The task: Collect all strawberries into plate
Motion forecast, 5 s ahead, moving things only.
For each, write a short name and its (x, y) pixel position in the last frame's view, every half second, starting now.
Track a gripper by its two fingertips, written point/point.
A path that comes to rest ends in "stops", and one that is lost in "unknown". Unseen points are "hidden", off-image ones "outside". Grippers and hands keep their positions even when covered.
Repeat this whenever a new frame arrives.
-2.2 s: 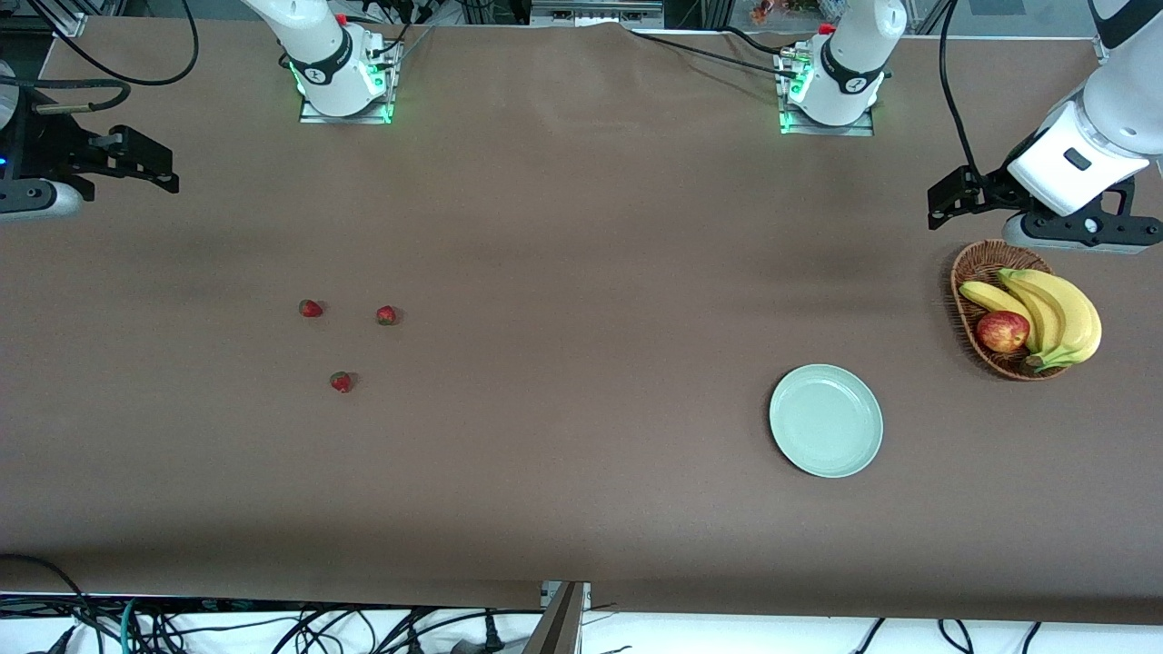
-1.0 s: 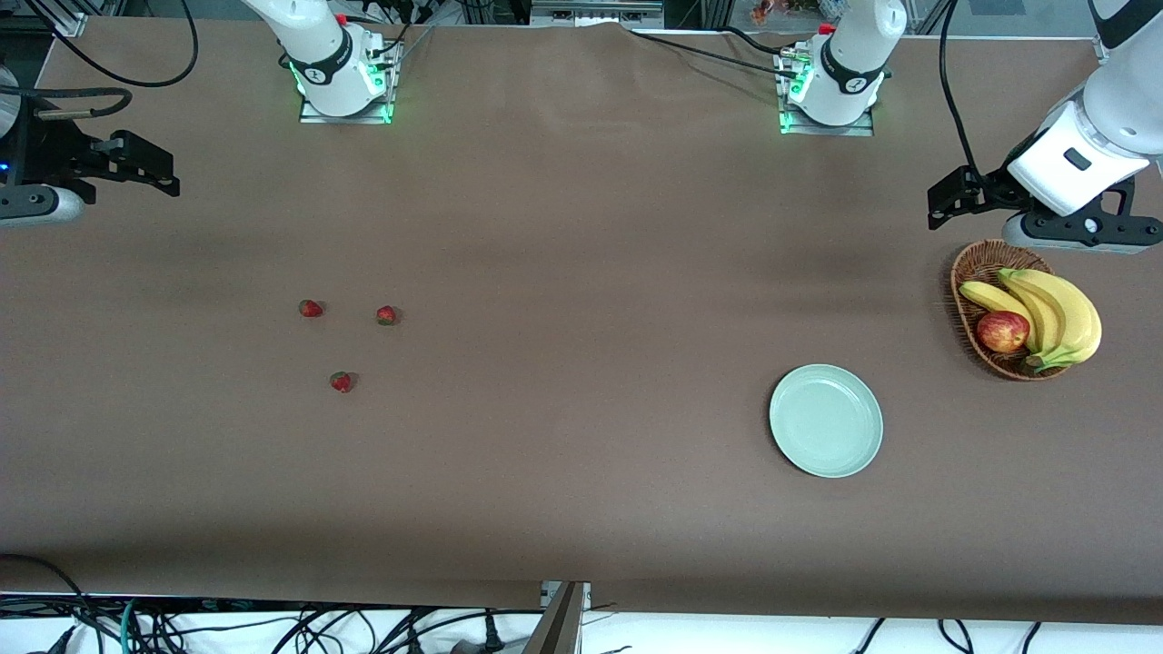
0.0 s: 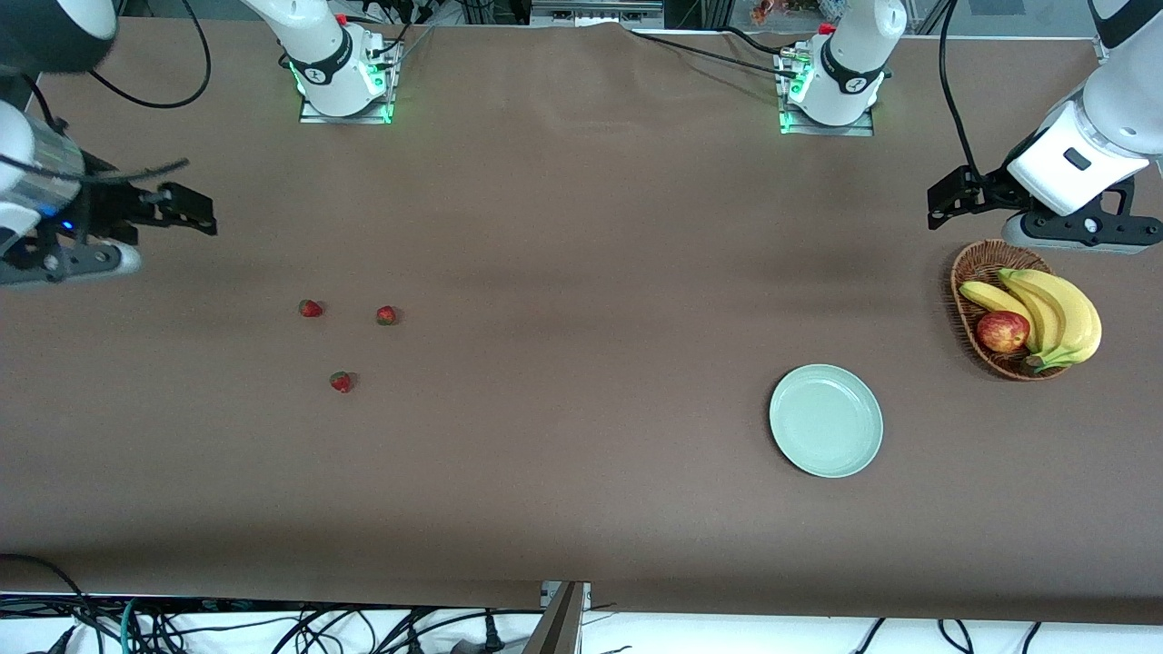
robot's left gripper: (932, 223)/(1004, 228) (932, 223)/(1004, 228) (932, 223)/(1004, 228) (932, 223)/(1004, 228) (932, 223)/(1004, 228) (932, 223)/(1004, 228) (932, 223)/(1004, 228) (928, 220)/(1000, 225) (924, 229)/(995, 234) (920, 243)/(989, 247) (915, 286)/(979, 290)
robot's right gripper: (137, 235)/(209, 227) (219, 293)/(281, 283) (293, 341)/(345, 334) (337, 333)/(385, 330) (355, 326)/(401, 324) (358, 321)/(402, 319) (377, 320)/(393, 319) (382, 321)/(398, 321) (465, 321)/(480, 323) (602, 326)/(617, 331) (652, 327)/(667, 329)

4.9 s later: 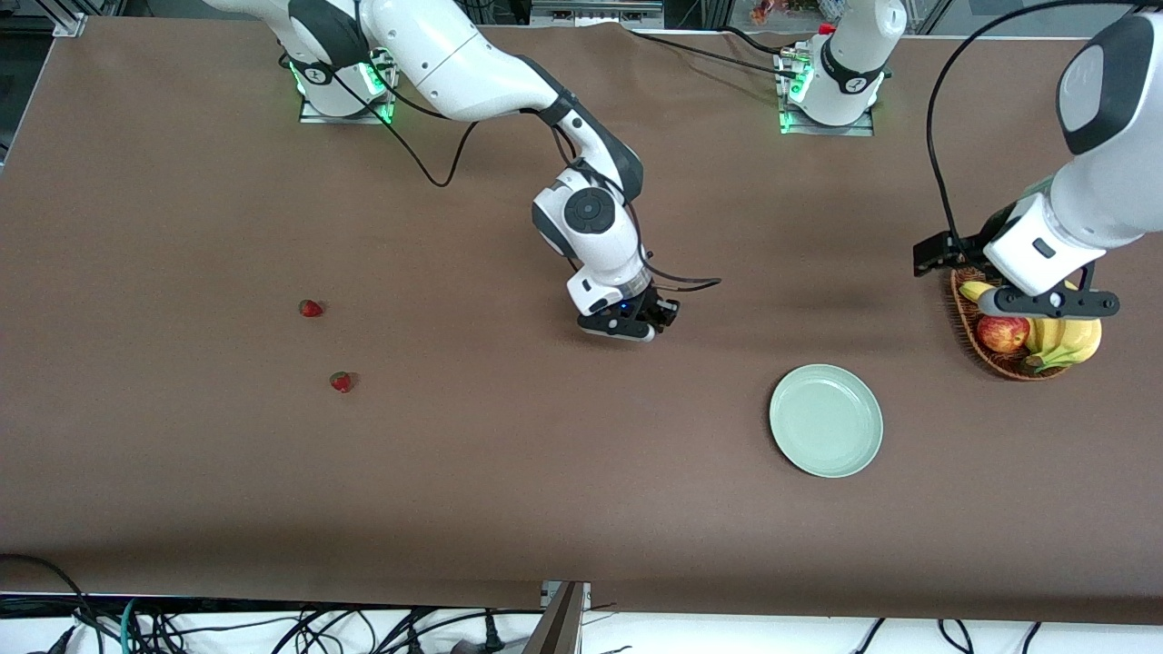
robot's left gripper: (917, 270)/(983, 274) (896, 321)/(956, 324) (841, 341)/(897, 349) (750, 332)/(801, 344) (668, 324)/(715, 332) (667, 338)/(708, 348) (675, 338)/(701, 344) (685, 340)/(700, 343) (757, 347)/(773, 354) (813, 367)/(826, 379) (820, 386)/(831, 399)
robot's right gripper: (644, 328)/(660, 330) (647, 331)/(678, 334) (595, 348)/(644, 356) (510, 352)/(563, 357) (415, 355)/(470, 356) (330, 376)/(384, 370) (316, 392)/(366, 384) (316, 389)/(365, 381) (308, 388)/(356, 381) (320, 386)/(351, 382) (329, 385)/(345, 383)

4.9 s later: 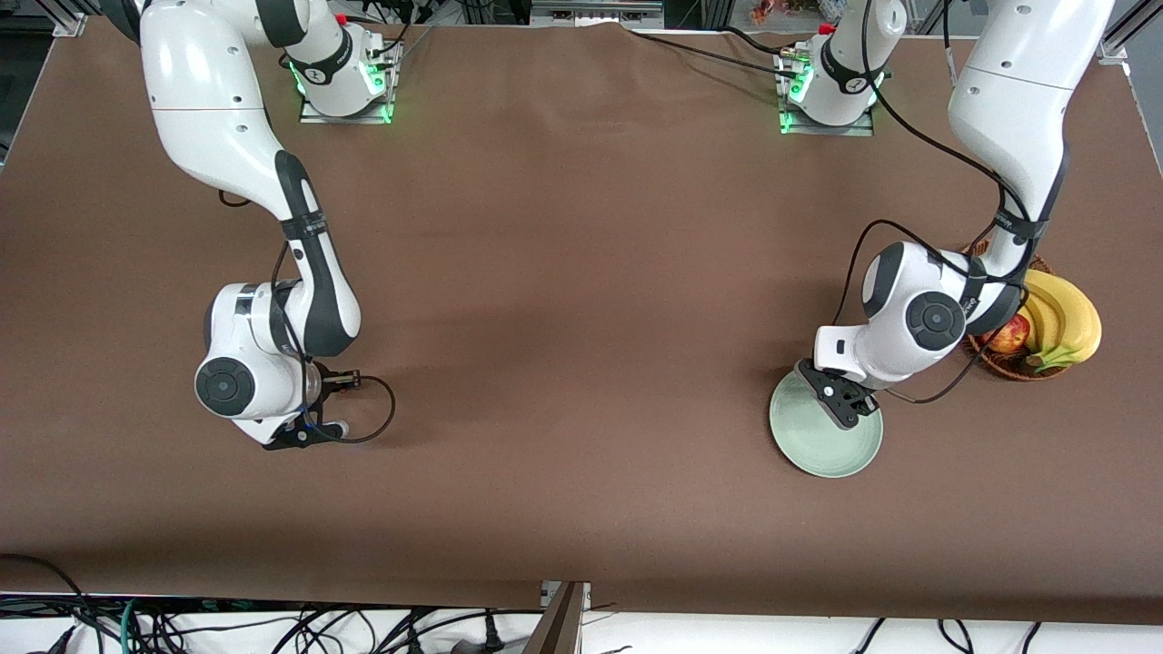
robot's left gripper: (819, 385)/(830, 398) (819, 383)/(843, 412) (841, 366)/(881, 404) (845, 355)/(891, 382) (824, 346)/(874, 362) (791, 337)/(842, 347) (705, 333)/(753, 332) (634, 325)/(678, 316) (627, 330)/(670, 319) (629, 329)/(662, 320) (639, 330)/(654, 326)
robot's right gripper: (329, 385)/(345, 383) (384, 375)/(399, 374) (496, 352)/(511, 354) (604, 333)/(617, 337) (625, 328)/(651, 335) (575, 342)/(622, 352) (462, 337)/(513, 341) (350, 340)/(403, 336) (321, 341)/(371, 334) (296, 338)/(344, 327) (277, 332)/(323, 320)

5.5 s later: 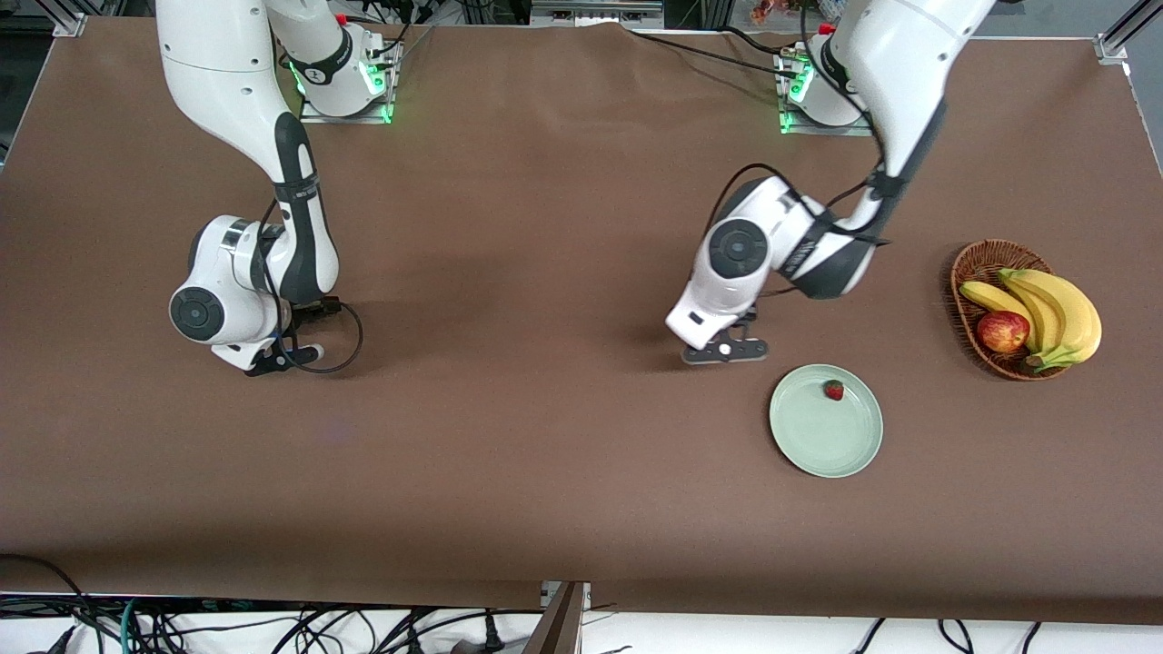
robot's left gripper: (695, 328)/(712, 326) (783, 349)/(800, 356) (801, 384)/(814, 396) (799, 386)/(828, 413) (811, 366)/(852, 401) (792, 349)/(839, 370) (764, 341)/(812, 354) (737, 339)/(785, 345) (655, 338)/(701, 343) (639, 334)/(684, 334) (642, 336)/(676, 335)
robot's right gripper: (285, 320)/(330, 309) (296, 313)/(322, 307) (304, 312)/(321, 308) (379, 342)/(395, 339) (521, 344)/(537, 346) (622, 331)/(637, 335) (641, 333)/(666, 341) (587, 346)/(632, 359) (486, 342)/(537, 349) (359, 322)/(415, 322) (234, 290)/(298, 289)

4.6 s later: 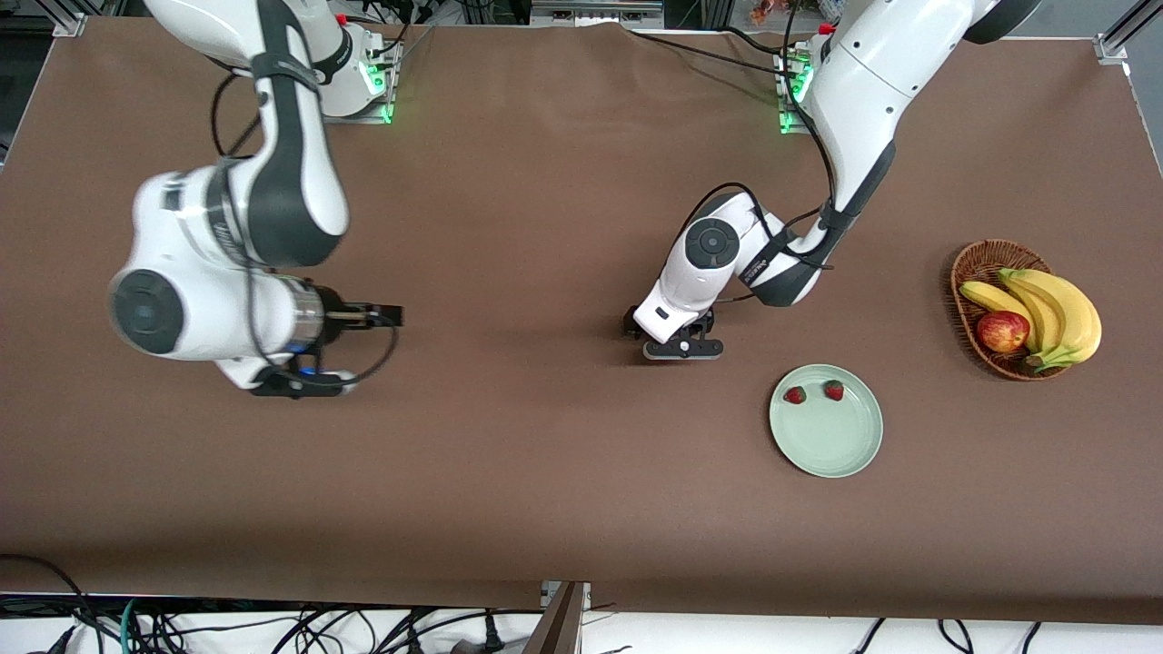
robot's left gripper: (638, 333)/(683, 333) (645, 337)/(674, 336) (675, 344)/(691, 344) (749, 353)/(766, 358) (803, 377)/(818, 389) (813, 407)/(823, 422) (813, 409)/(824, 427) (816, 392)/(848, 434) (847, 364)/(894, 403) (894, 301)/(963, 325) (946, 272)/(1027, 288)
robot's right gripper: (341, 318)/(397, 317) (222, 284)/(288, 282) (166, 254)/(237, 251) (141, 231)/(213, 221) (90, 192)/(168, 183) (88, 164)/(167, 155) (99, 169)/(177, 160) (103, 172)/(180, 163) stops

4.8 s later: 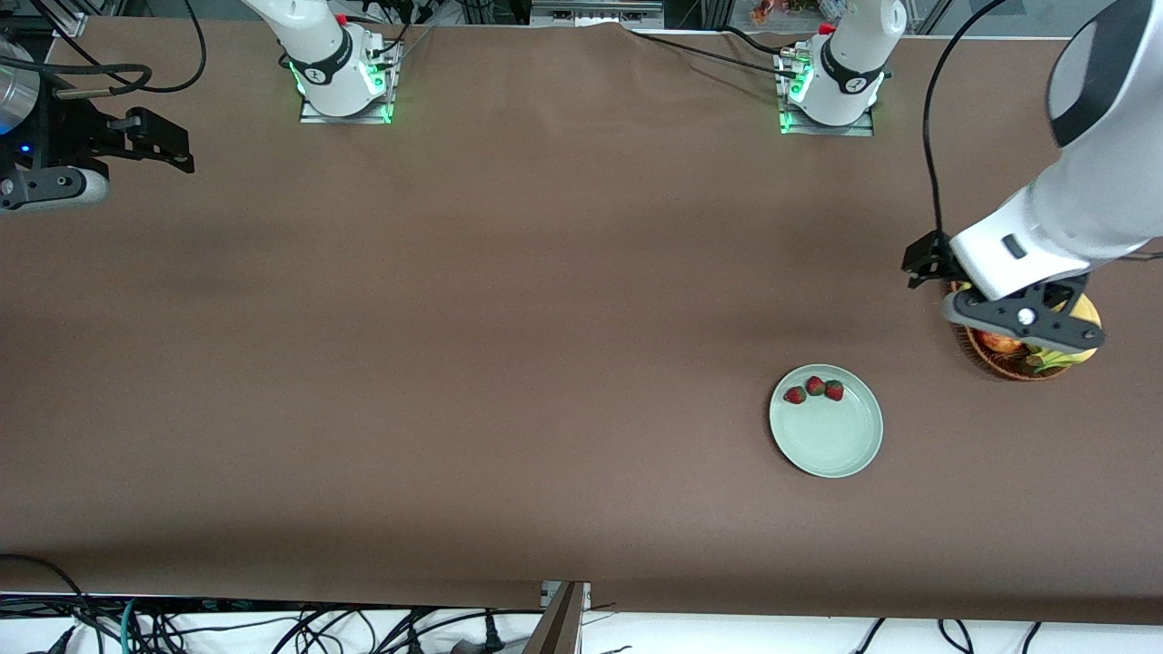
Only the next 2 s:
robot's left gripper: (918, 279)/(995, 300) (960, 264)/(1039, 273) (942, 239)/(1016, 247) stops

